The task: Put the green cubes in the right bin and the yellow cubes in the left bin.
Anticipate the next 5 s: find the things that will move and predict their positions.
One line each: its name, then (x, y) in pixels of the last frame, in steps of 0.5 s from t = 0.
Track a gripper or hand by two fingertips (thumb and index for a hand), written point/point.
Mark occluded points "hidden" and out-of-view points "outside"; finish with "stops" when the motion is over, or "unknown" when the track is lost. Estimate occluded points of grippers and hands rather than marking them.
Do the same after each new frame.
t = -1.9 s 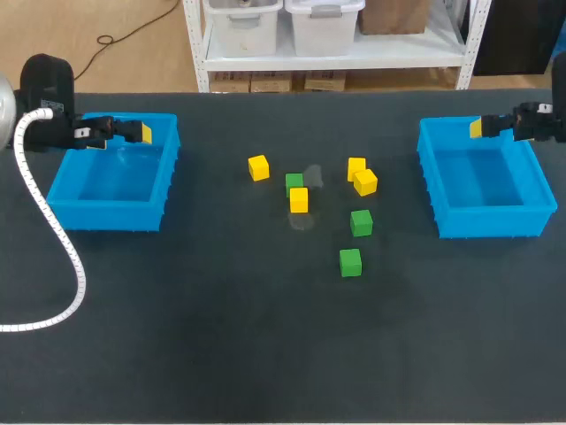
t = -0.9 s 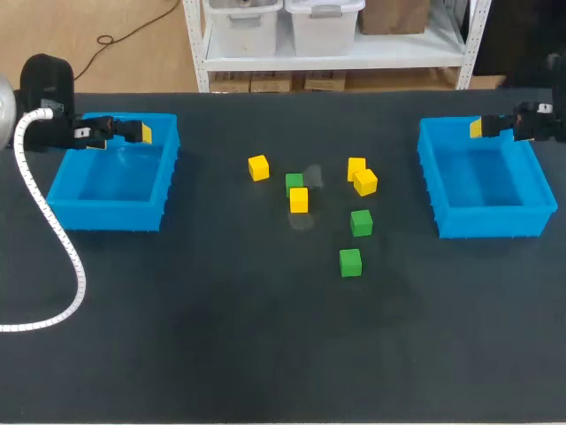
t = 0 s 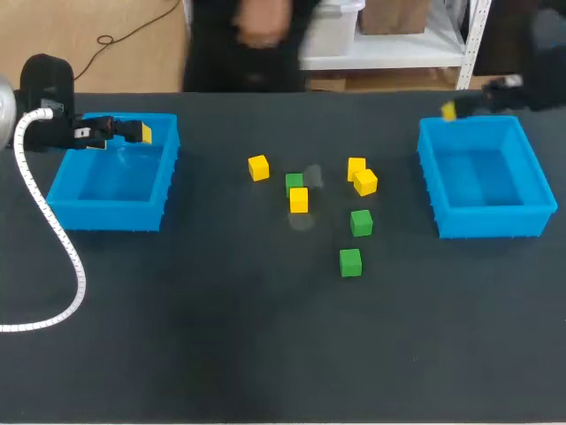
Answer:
green cube: (361, 223) (361, 223) (361, 223) (361, 223) (362, 216) (365, 199) (368, 182) (434, 163) (493, 162) hidden hidden
human hand: (241, 34)/(255, 45) (87, 34)/(99, 43) outside outside outside outside outside outside outside outside outside
robot's right gripper: (451, 116)/(493, 110) (372, 150)/(422, 140) (350, 212)/(402, 201) (348, 227)/(398, 218) (344, 234)/(394, 224) (357, 233)/(377, 229) (356, 210)/(373, 206) (415, 143)/(435, 141) (483, 168)/(504, 169) (451, 156)/(508, 154) (356, 163)/(413, 144)

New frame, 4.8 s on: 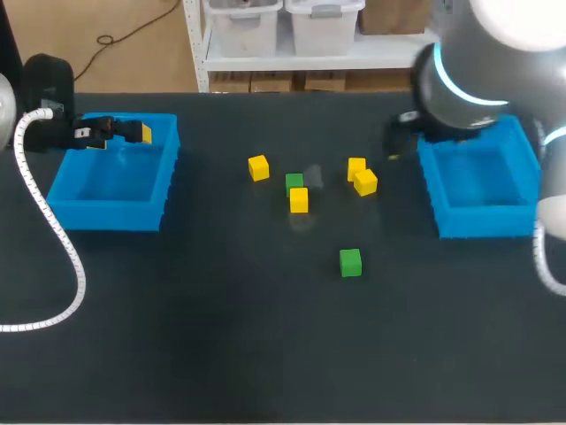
green cube: (350, 263) (350, 263) (350, 263) (350, 261) (350, 259) (349, 257) (406, 158) (493, 167) (492, 195) stops
robot's right gripper: (399, 152)/(457, 140) (332, 204)/(389, 185) (329, 259)/(386, 248) (334, 271)/(388, 260) (330, 264)/(370, 256) (339, 254)/(357, 251) (396, 154)/(416, 153) (485, 162)/(505, 165) (444, 131)/(495, 133) (367, 94)/(422, 86) (297, 126)/(346, 110)

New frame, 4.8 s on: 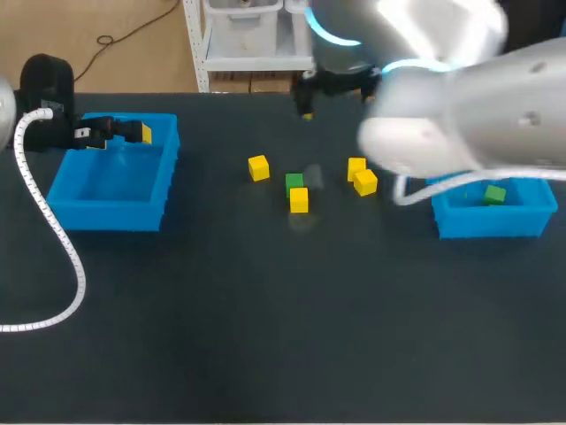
green cube: (294, 185) (294, 185) (294, 185) (294, 185) (294, 185) (294, 185) (294, 185) hidden (321, 152) (376, 151) (444, 148)
robot's right gripper: (316, 110)/(368, 96) (279, 137)/(326, 121) (270, 148)/(317, 130) (273, 150)/(320, 132) (275, 167)/(322, 152) (277, 177)/(322, 166) (276, 186)/(322, 177) (291, 186)/(307, 183) (300, 160)/(316, 158) (379, 133)/(397, 134) (463, 142)/(481, 146)

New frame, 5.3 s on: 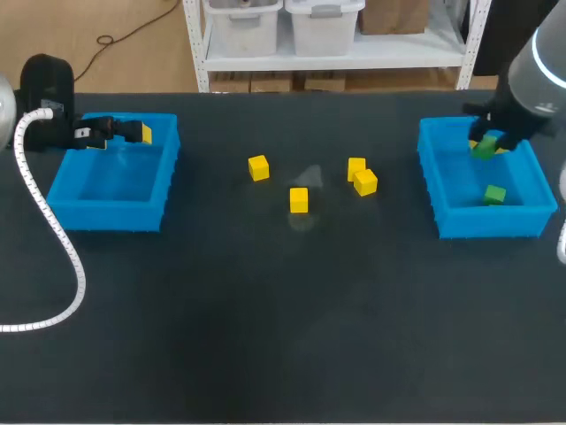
green cube: (485, 147) (476, 152) (467, 157) stops
yellow cube: (258, 168) (258, 168) (258, 168) (258, 168) (258, 168) (258, 168) (258, 168) (258, 168) (258, 168) (262, 163) (218, 107)
robot's left gripper: (105, 145)/(147, 140) (105, 145)/(147, 140) (105, 145)/(147, 140) (115, 125)/(157, 133) (169, 109)/(207, 132) (205, 113)/(239, 138) (223, 137)/(255, 161) (233, 151)/(263, 176) (239, 156)/(269, 182) (248, 169)/(259, 179) (226, 108)/(238, 116)
robot's right gripper: (477, 145)/(495, 150) (458, 138)/(501, 149) stops

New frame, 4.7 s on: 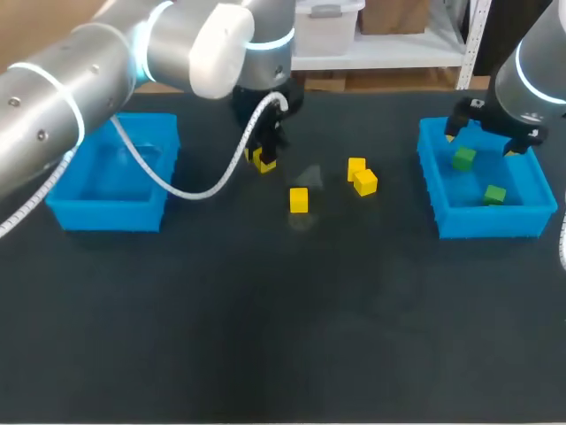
yellow cube: (264, 160) (188, 71) (99, 109) (116, 151) (130, 188) stops
yellow cube: (299, 200) (299, 200) (299, 200) (299, 200) (299, 200) (299, 200) (299, 200) (299, 200) (299, 200) (297, 196) (294, 184)
robot's left gripper: (253, 161)/(263, 171) (181, 77)/(195, 84) (86, 113)/(103, 117) (89, 134)/(118, 141) (113, 106)/(160, 121) (226, 106)/(261, 135) (266, 143)/(293, 177) (279, 181)/(307, 212) (274, 182)/(311, 205) (278, 192)/(315, 214) (288, 200)/(310, 212)

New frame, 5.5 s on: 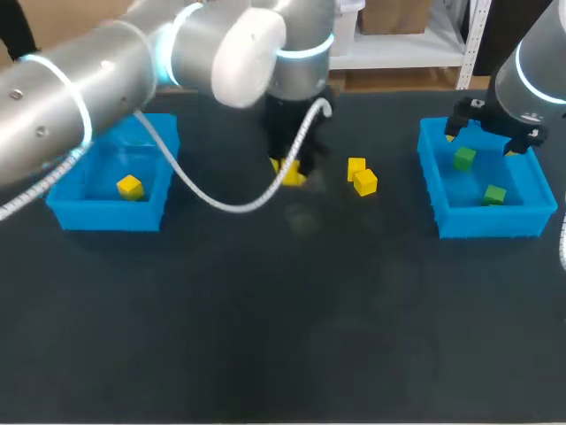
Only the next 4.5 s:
yellow cube: (290, 173) (199, 151) (109, 129) (105, 207) (106, 207) (106, 207) hidden hidden hidden hidden
robot's left gripper: (281, 172)/(299, 182) (182, 105)/(204, 115) (97, 128)/(122, 135) (104, 120)/(152, 136) (208, 110)/(248, 135) (290, 124)/(322, 155) (321, 146)/(361, 168) (337, 150)/(379, 169) (333, 160)/(376, 175) (335, 165)/(370, 176)

